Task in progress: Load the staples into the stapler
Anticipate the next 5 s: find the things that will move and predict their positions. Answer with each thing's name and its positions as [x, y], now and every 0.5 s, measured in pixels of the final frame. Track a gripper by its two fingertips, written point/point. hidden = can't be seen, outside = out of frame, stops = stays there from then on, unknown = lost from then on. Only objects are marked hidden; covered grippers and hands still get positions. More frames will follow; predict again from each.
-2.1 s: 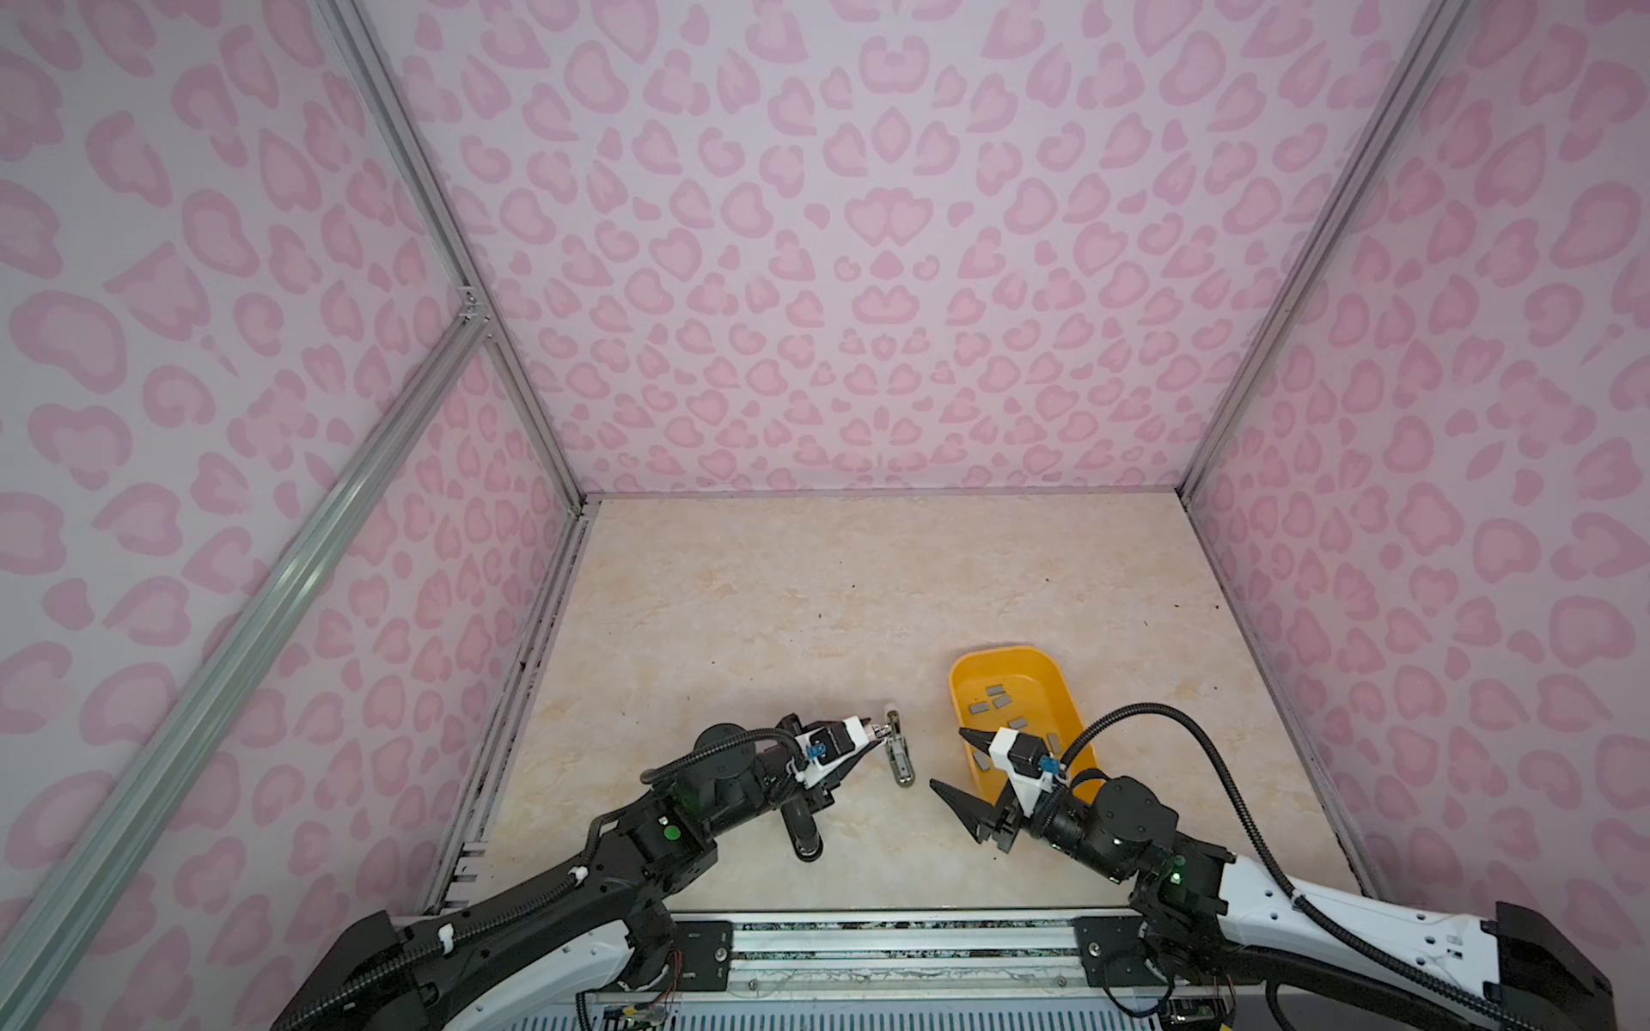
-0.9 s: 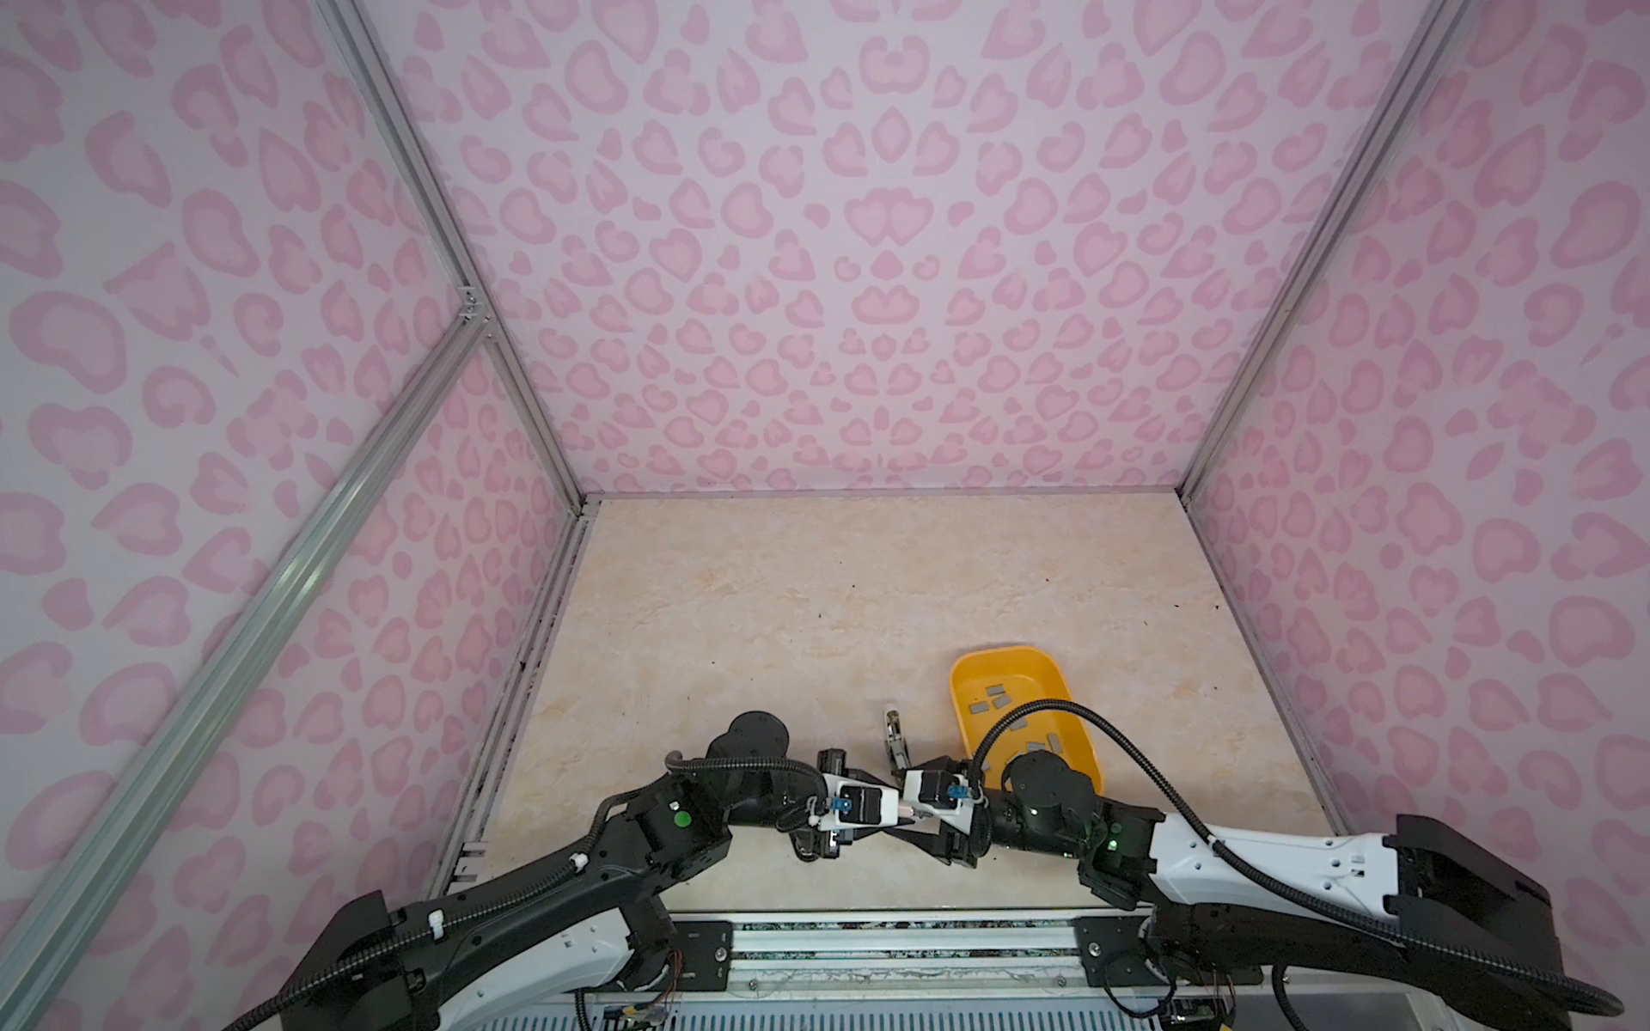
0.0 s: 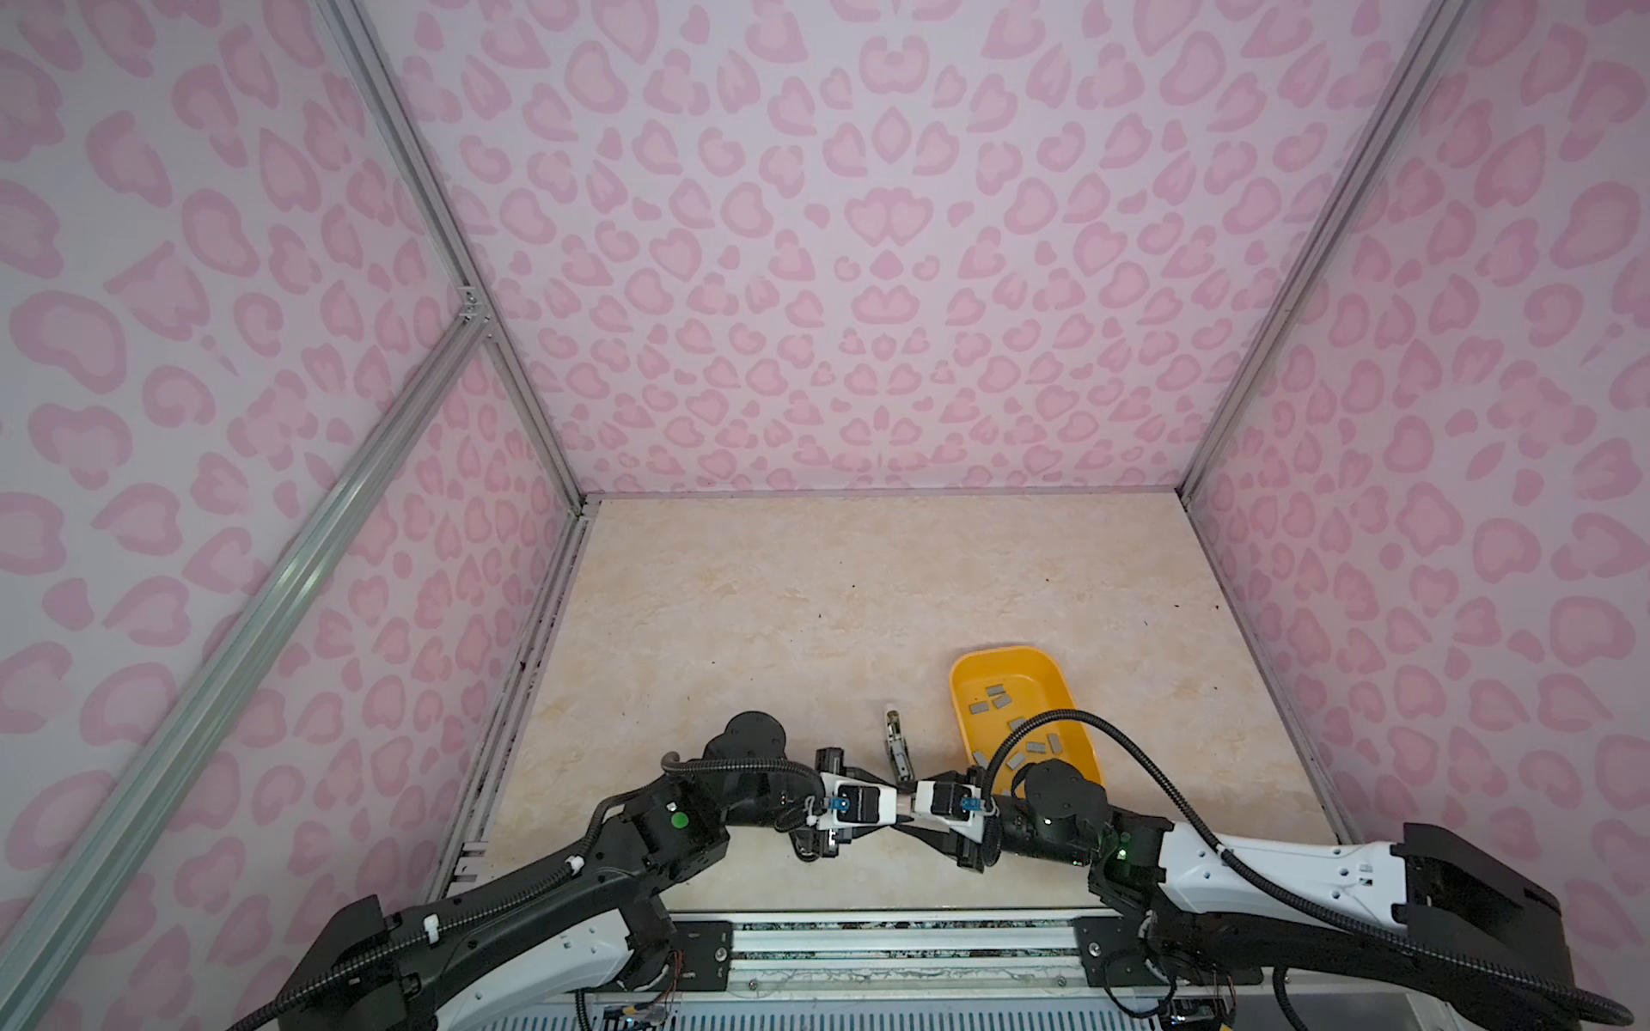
small pink stapler: [897, 802] [900, 789] [895, 729] [885, 710] [846, 724] hidden hidden hidden [851, 747] stops
robot's left gripper: [912, 796]/[911, 818] [898, 766]/[903, 801] [752, 667]/[822, 715] [715, 657]/[790, 682] [713, 658]/[788, 680] [659, 651]/[737, 636] [642, 655]/[716, 627] [668, 655]/[745, 648] [691, 647]/[769, 651] [701, 614]/[783, 627] [760, 580]/[801, 643]
robot's right gripper: [892, 826]/[897, 790] [896, 802]/[899, 788] [880, 749]/[888, 736] [875, 720]/[888, 713] [827, 740]/[840, 735] [837, 757]/[850, 753] [839, 751]/[852, 748] [839, 751]/[875, 741] [851, 746]/[886, 732] [884, 698]/[920, 686] [939, 642]/[976, 630]

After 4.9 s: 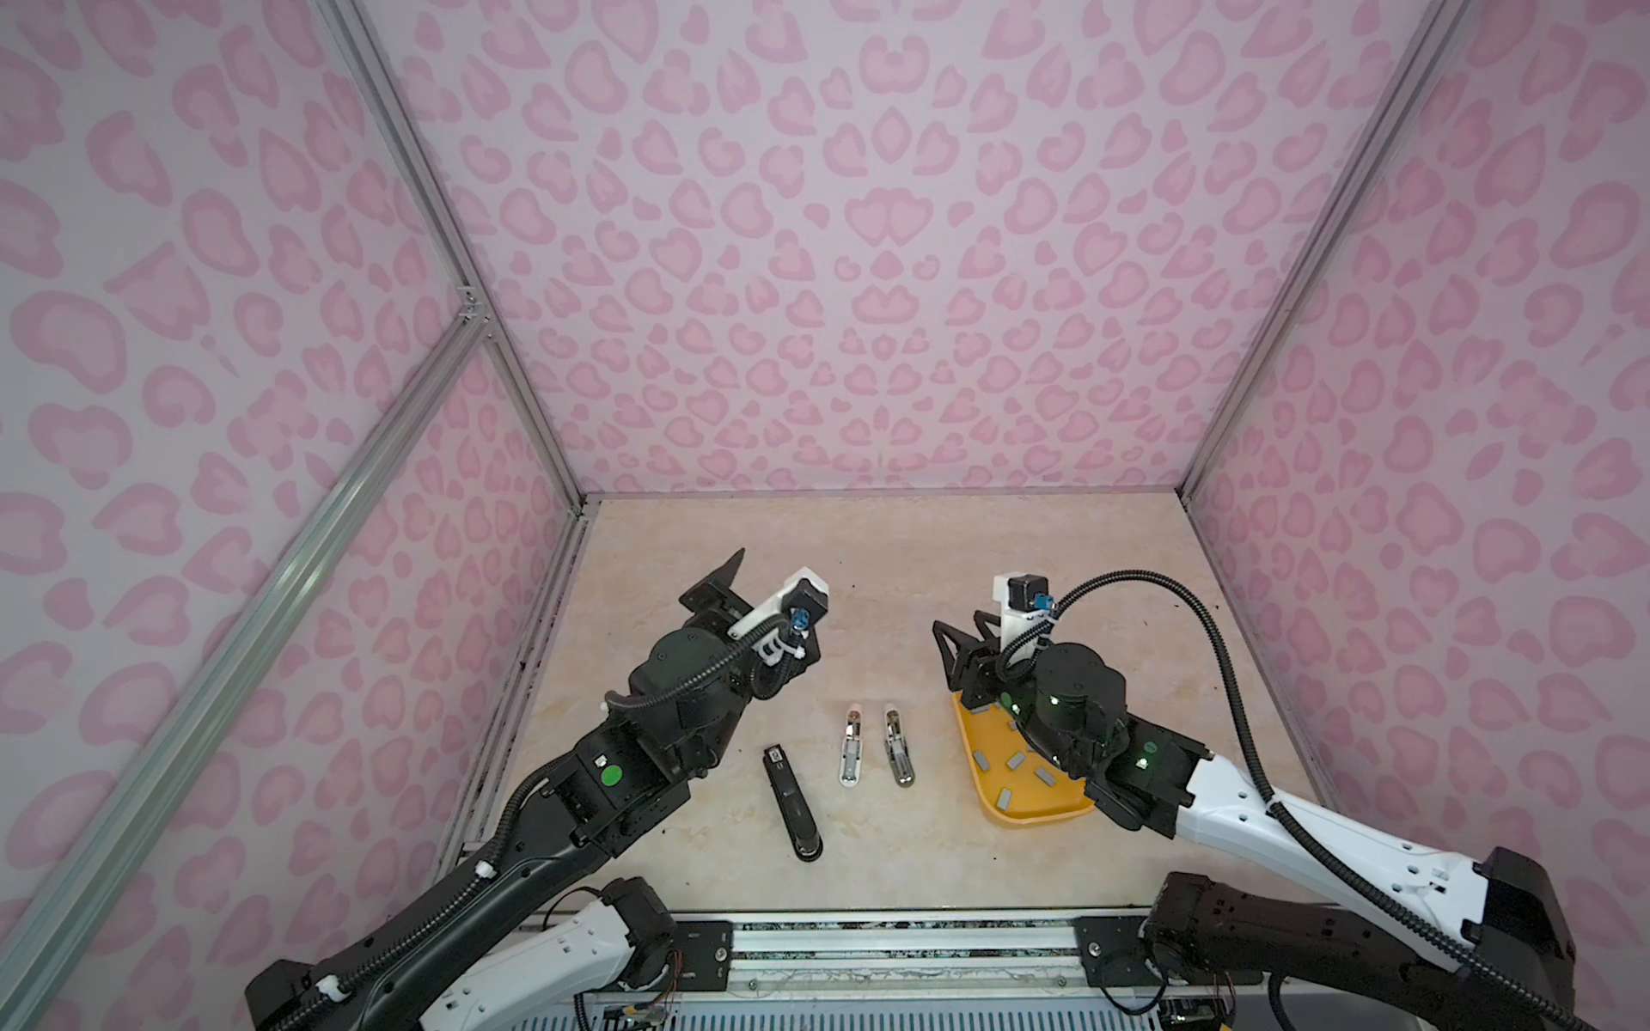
black stapler: [792, 802] [792, 802] hidden hidden hidden hidden hidden [794, 719] [798, 722] stops
robot's left gripper: [745, 552]/[807, 604] [782, 682]/[769, 748] [810, 747]/[775, 806] [825, 788]/[788, 834] [816, 802]/[790, 832] [813, 813]/[795, 832] [825, 768]/[815, 787] [807, 726]/[804, 748] stops
robot's right gripper: [932, 627]/[969, 617] [950, 645]/[988, 633] [947, 645]/[985, 634] [944, 642]/[981, 633] [950, 641]/[986, 633] [949, 642]/[985, 635] [958, 643]/[994, 636] [939, 657]/[969, 647] [871, 694]/[896, 677] [831, 741]/[851, 717] [822, 729]/[840, 716]

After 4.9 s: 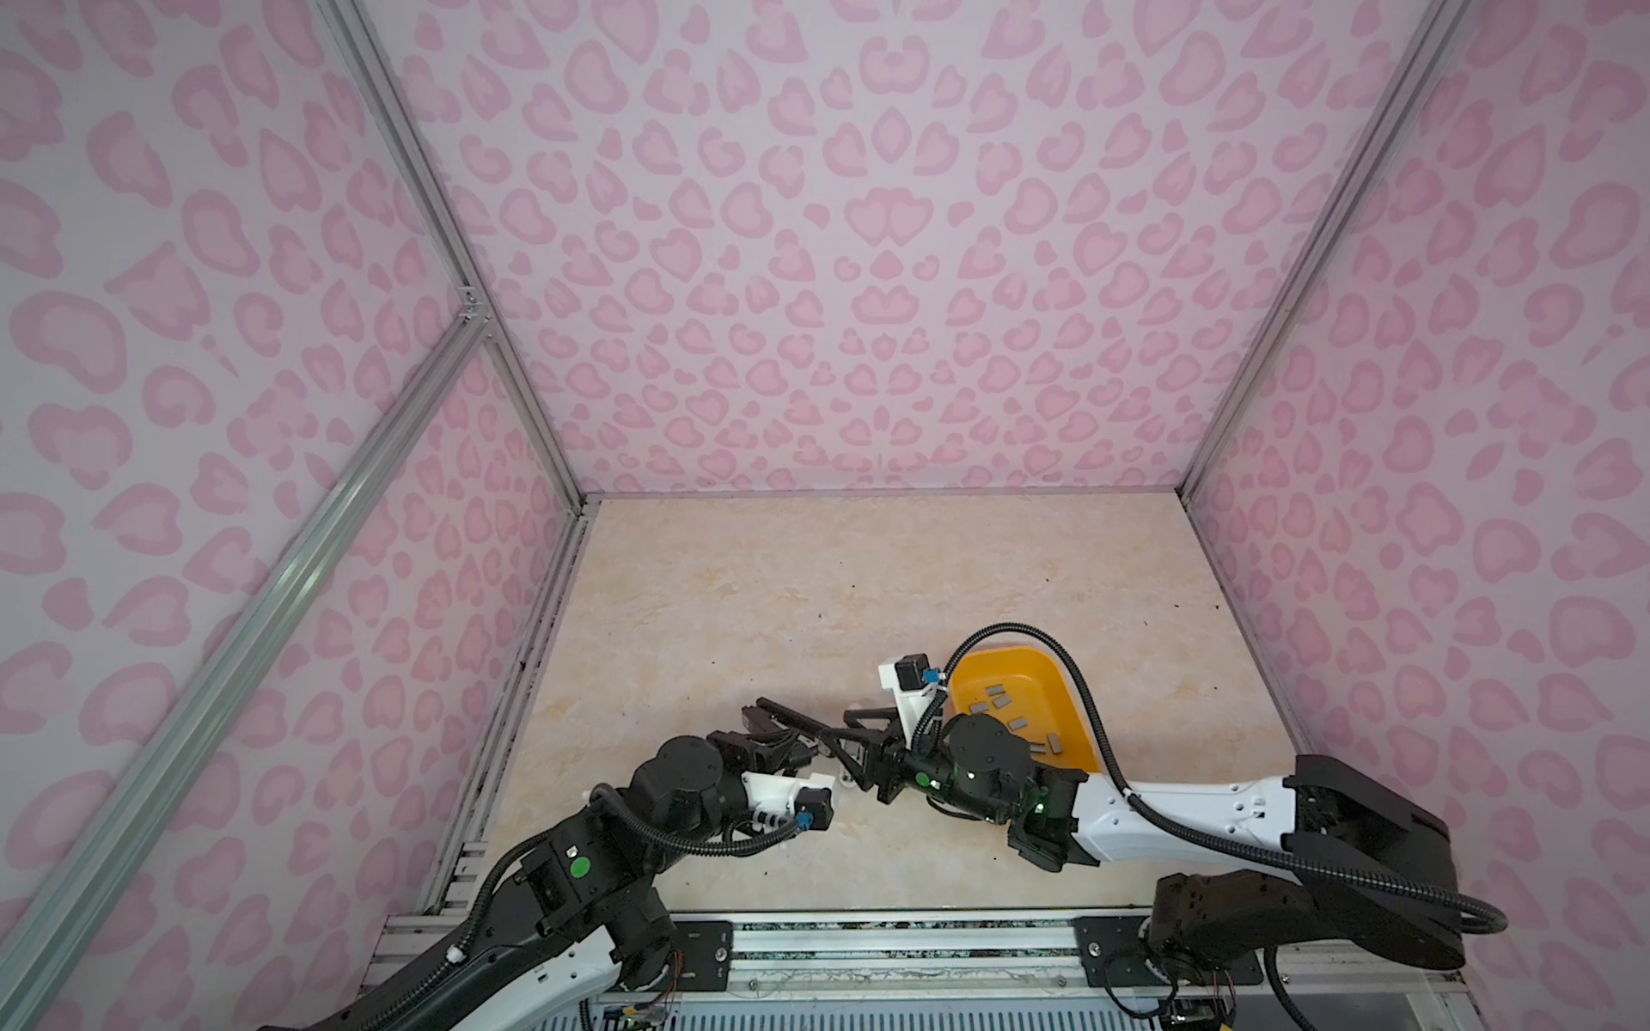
black stapler: [807, 729] [802, 717] [807, 709] [804, 719] [794, 737] [802, 776] [805, 779] [807, 780] [807, 777] [809, 770] [818, 759]
robot's left gripper: [798, 732]/[800, 753] [794, 726]/[798, 747] [798, 725]/[801, 746] [811, 717]/[814, 740] [807, 732]/[804, 757] [809, 770]/[804, 796] [811, 776]/[805, 802] [807, 776]/[802, 803] [814, 774]/[809, 801] [812, 768]/[808, 796] [791, 742]/[790, 771]
robot's right gripper: [823, 733]/[843, 717] [831, 711]/[832, 710] [843, 696]/[849, 693] [872, 685]/[895, 668] [903, 740]/[928, 692] [861, 799]/[869, 745] [823, 816]/[826, 778] [823, 799]/[826, 774] [815, 799]/[820, 766] [821, 780]/[823, 771] [846, 770]/[847, 759]

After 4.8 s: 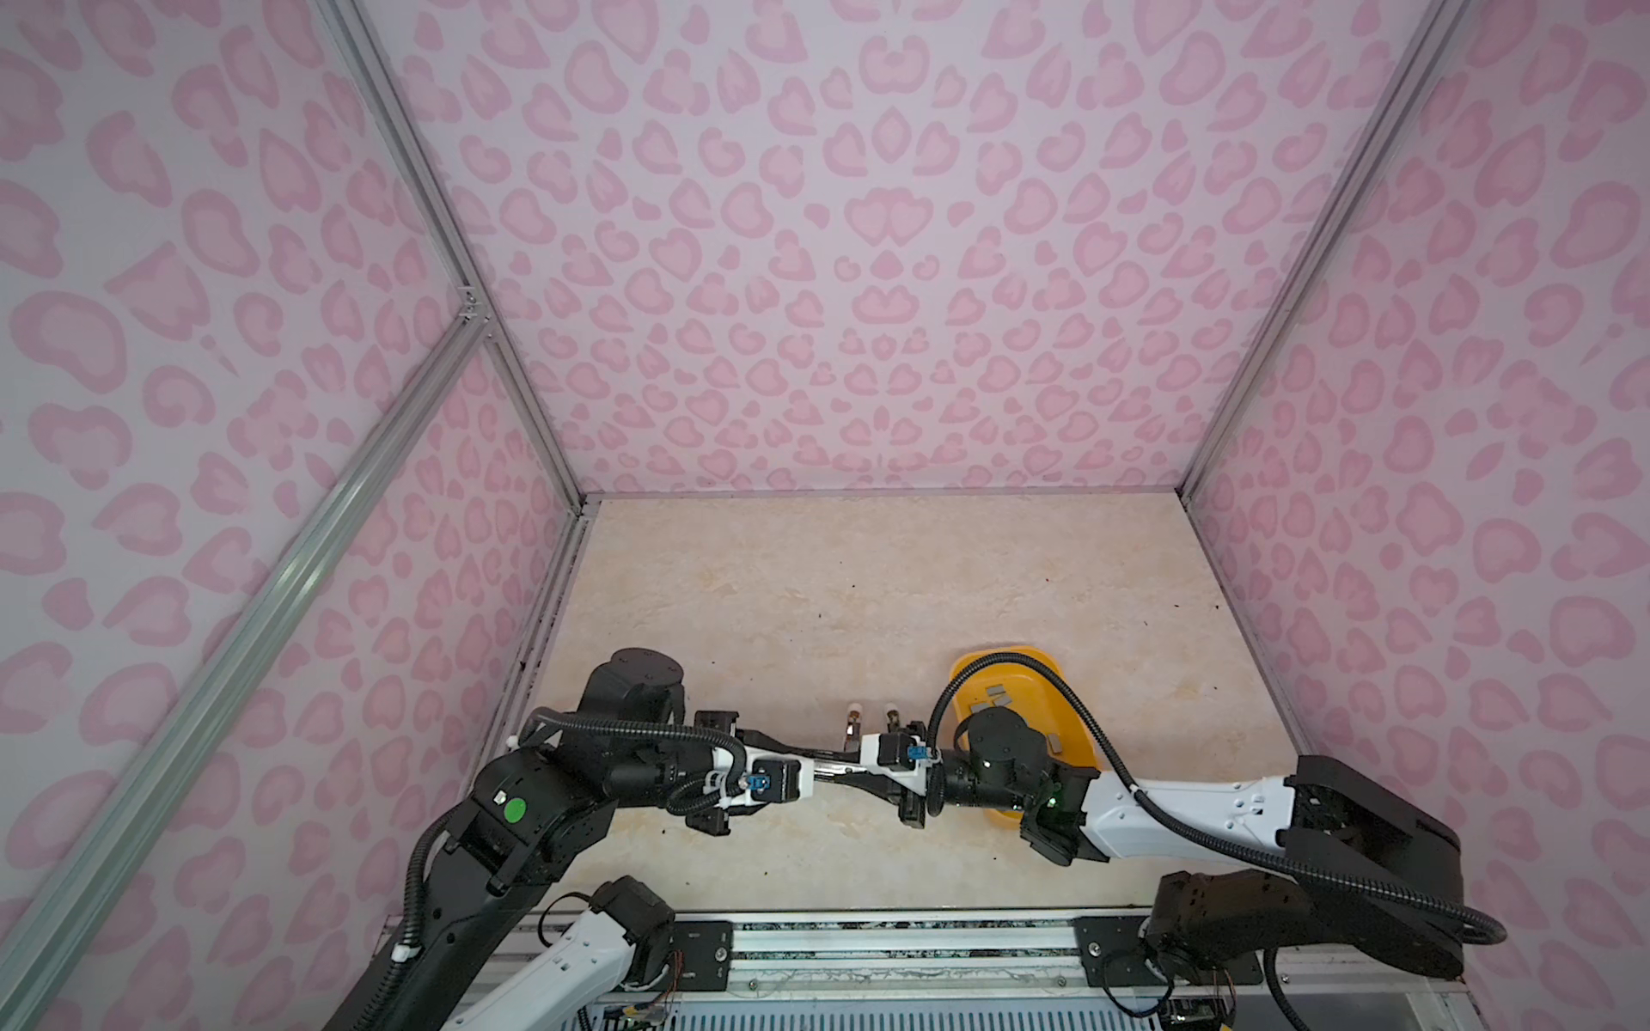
black stapler: [812, 760] [827, 756] [836, 751] [846, 738] [861, 708] [853, 687] [805, 716] [777, 749] [790, 743] stops
robot's left gripper: [800, 751]/[798, 779] [786, 732]/[787, 760] [784, 718]/[786, 748] [784, 692]/[789, 725] [726, 597]/[760, 643] [560, 607]/[625, 571] [591, 706]/[643, 657] [569, 711]/[629, 668] stops
robot's right gripper: [834, 773]/[836, 761] [858, 769]/[859, 758] [880, 765]/[881, 754] [900, 763]/[902, 751] [922, 740]/[925, 730] [906, 725]/[912, 716] [845, 744]/[853, 737] [785, 784]/[794, 779] [790, 775]/[800, 771] stops

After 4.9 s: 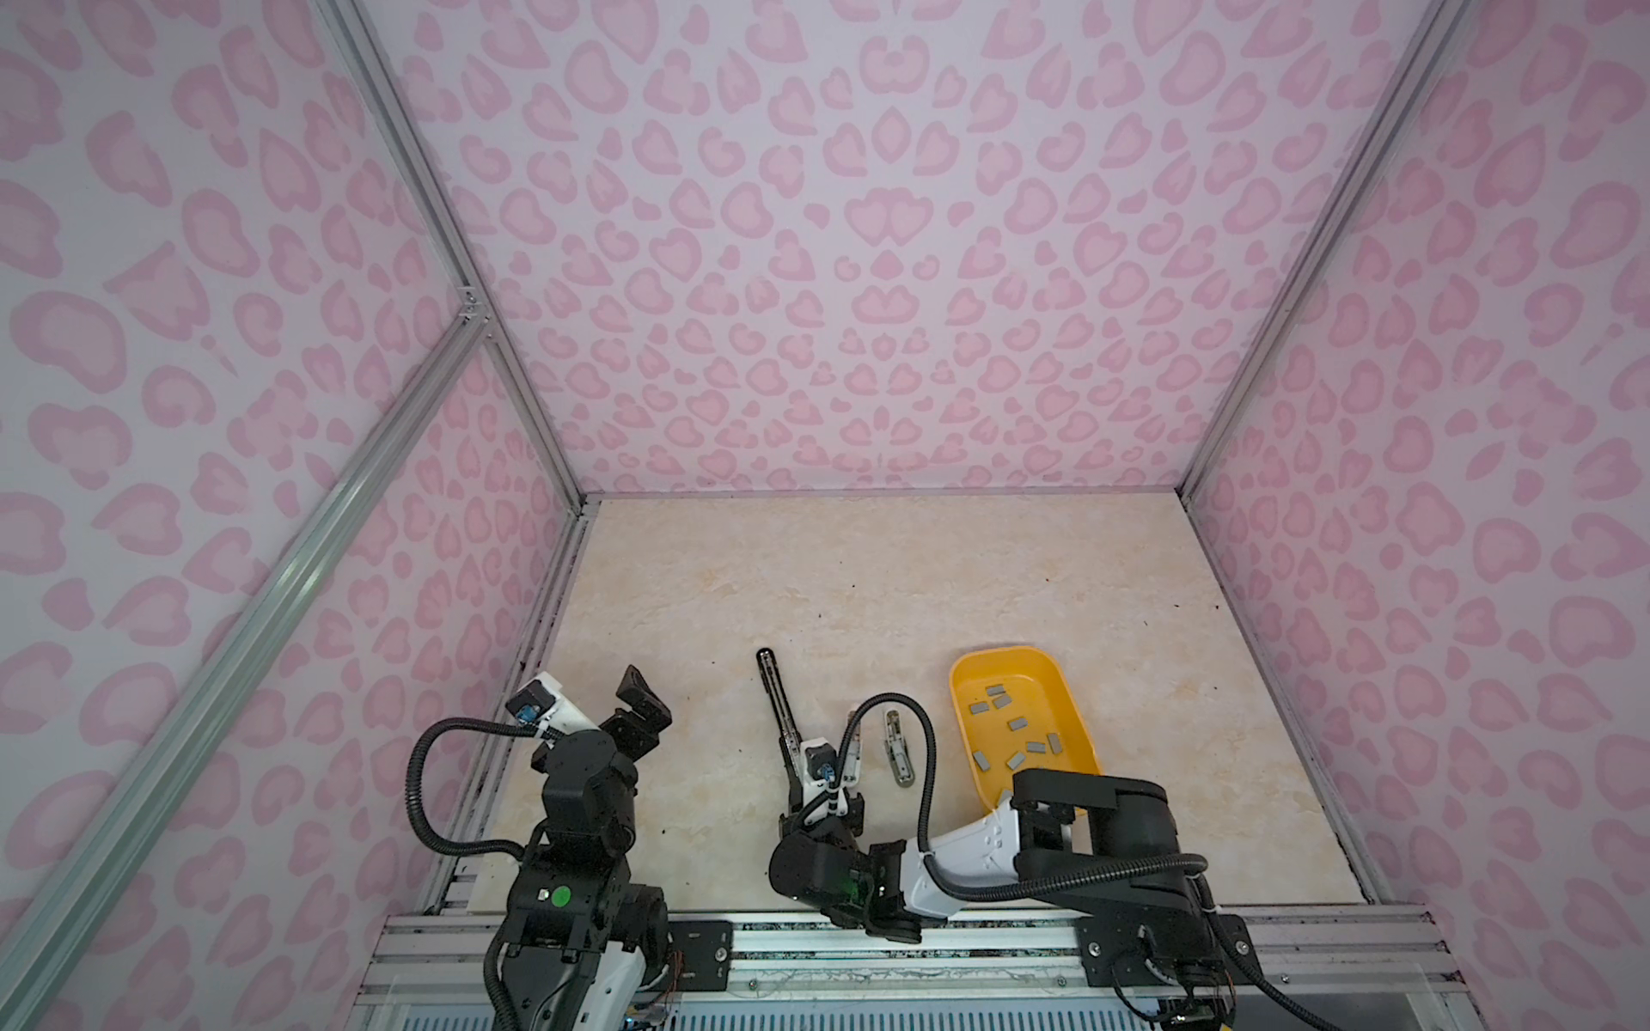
robot's left gripper: [573, 712]/[633, 669] [573, 712]/[633, 669] [575, 712]/[635, 669] [576, 711]/[636, 669] [576, 711]/[636, 669] [575, 712]/[634, 668] [588, 749]/[631, 691] [589, 752]/[645, 709] [603, 746]/[661, 707] [632, 727]/[690, 699] [640, 722]/[699, 694]
robot's right gripper: [790, 771]/[808, 766] [805, 757]/[821, 753] [826, 743]/[836, 742] [831, 753]/[841, 751] [844, 753]/[855, 752] [862, 747]/[882, 744] [944, 683]/[970, 680] [1033, 681]/[1055, 682] [1019, 702]/[1043, 706] [1009, 718]/[1032, 723] [1005, 718]/[1028, 724]

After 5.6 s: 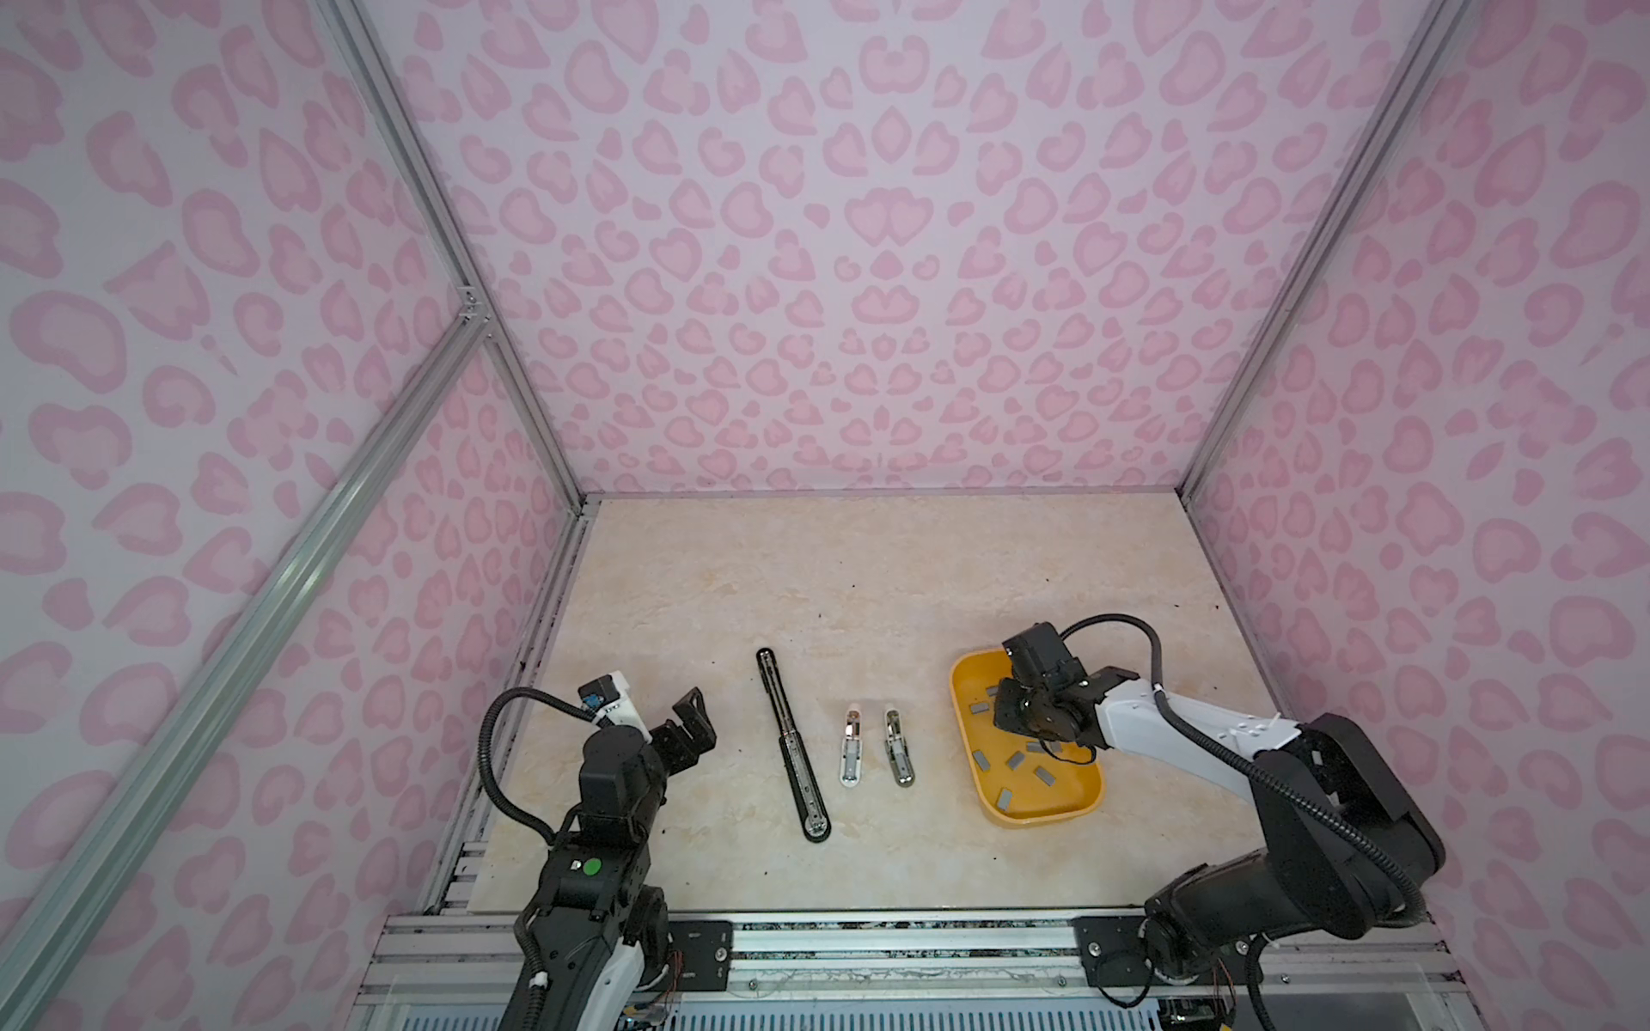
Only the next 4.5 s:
robot's right gripper: [999, 710]/[1020, 714] [996, 705]/[1017, 708] [999, 718]/[1022, 721] [991, 715]/[1009, 718] [998, 721]/[1013, 723] [997, 721]/[1005, 722] [1004, 700]/[1010, 700] [979, 669]/[985, 668] [899, 712]/[905, 710] [830, 760]/[835, 757]

